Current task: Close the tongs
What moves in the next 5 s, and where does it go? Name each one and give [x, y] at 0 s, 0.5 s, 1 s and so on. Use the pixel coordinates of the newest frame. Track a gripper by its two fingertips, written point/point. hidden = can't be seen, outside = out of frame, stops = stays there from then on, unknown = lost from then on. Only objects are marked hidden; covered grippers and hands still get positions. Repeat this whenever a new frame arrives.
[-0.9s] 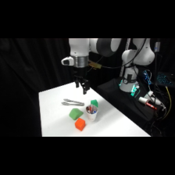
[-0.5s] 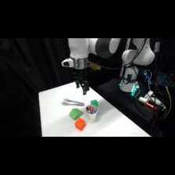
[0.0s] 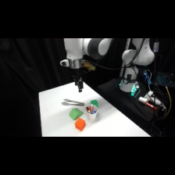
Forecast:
black robot gripper: [76, 86]/[80, 92] [74, 87]/[76, 92] [71, 87]/[71, 92] [72, 92]/[71, 97] [72, 96]/[71, 101] [71, 98]/[71, 103] [73, 100]/[72, 105] [73, 101]/[73, 106] [73, 103]/[74, 106] stops

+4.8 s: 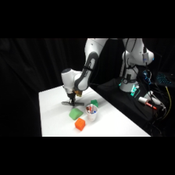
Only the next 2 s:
black robot gripper: [73, 104]/[74, 106] [73, 102]/[72, 106] [72, 100]/[71, 105] [70, 93]/[70, 98] [70, 84]/[72, 89]

